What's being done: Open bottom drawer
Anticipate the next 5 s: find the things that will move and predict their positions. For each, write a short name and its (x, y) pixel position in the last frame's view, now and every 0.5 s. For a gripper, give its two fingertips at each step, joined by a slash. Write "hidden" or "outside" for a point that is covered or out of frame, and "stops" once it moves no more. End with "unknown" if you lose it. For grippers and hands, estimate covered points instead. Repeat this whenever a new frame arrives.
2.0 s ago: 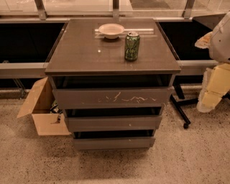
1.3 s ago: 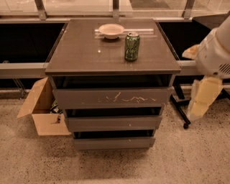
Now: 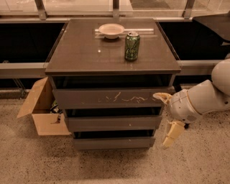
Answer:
robot gripper with yellow fingers: (153, 95)/(164, 147) (151, 108)/(162, 157) (148, 119)/(159, 165) (144, 129)/(154, 171) (140, 139)/(149, 177) (138, 140)/(147, 177) (138, 142)/(146, 177) (137, 143)/(146, 175) (137, 140)/(144, 171) (133, 137)/(141, 166) (131, 135)/(138, 163)

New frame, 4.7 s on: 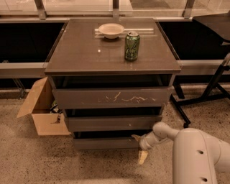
gray drawer: (114, 141) (114, 141) (114, 142) (114, 144) (114, 146) (114, 147) stops
robot gripper with yellow fingers: (132, 135)/(140, 164) (131, 134)/(137, 162) (131, 137)/(135, 159) (131, 142)/(133, 155) (131, 147)/(132, 151) (131, 149)/(131, 153) (130, 149)/(131, 154) (130, 147)/(132, 157) (129, 139)/(135, 167) (130, 143)/(137, 172) (130, 149)/(134, 172)

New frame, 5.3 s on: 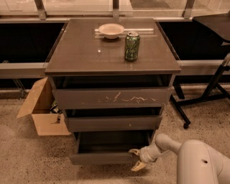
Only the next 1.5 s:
gray drawer: (114, 149) (114, 153) (114, 155) (114, 155)
robot gripper with yellow fingers: (129, 152)/(132, 170) (129, 159)/(131, 166) (130, 164)/(132, 169) (130, 164)/(132, 169)

